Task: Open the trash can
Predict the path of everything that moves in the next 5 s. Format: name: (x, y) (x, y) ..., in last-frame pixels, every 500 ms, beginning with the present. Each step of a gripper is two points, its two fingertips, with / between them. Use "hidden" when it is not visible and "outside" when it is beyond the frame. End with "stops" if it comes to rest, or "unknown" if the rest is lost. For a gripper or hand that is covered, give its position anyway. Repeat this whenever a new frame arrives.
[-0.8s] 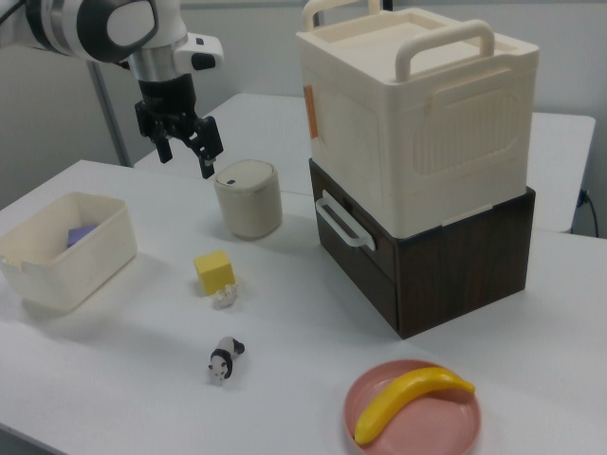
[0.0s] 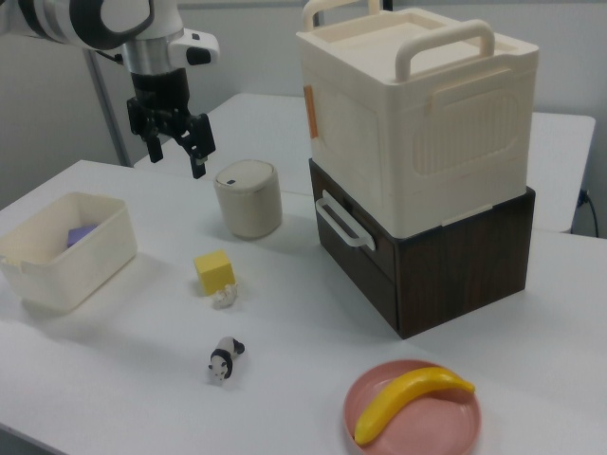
gripper: (198, 175)/(160, 161) (200, 175)/(161, 161) (199, 178)/(164, 165) (191, 179)/(186, 178) (201, 160)/(198, 159) (201, 146)/(198, 145) (223, 157)/(221, 156) (229, 162)/(226, 162) (235, 176)/(232, 175) (234, 174)/(231, 174) (233, 181)/(230, 181)

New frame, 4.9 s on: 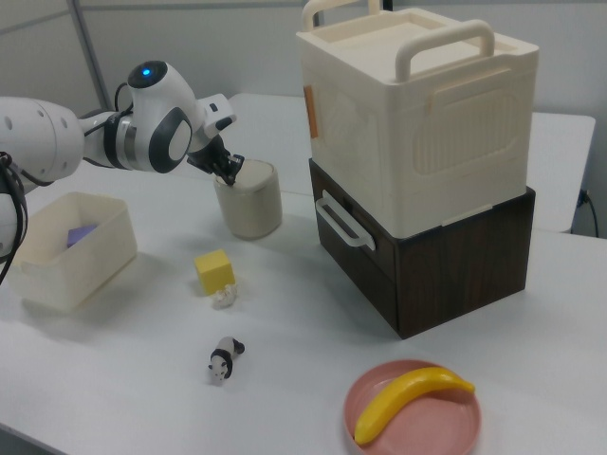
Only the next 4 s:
gripper: (232, 181)/(230, 180) (233, 177)/(231, 177) (211, 130)/(201, 129) (205, 179)/(168, 178) (211, 199)/(172, 196) (214, 187)/(176, 182) (228, 182)/(192, 173) (226, 179)/(191, 169) unknown

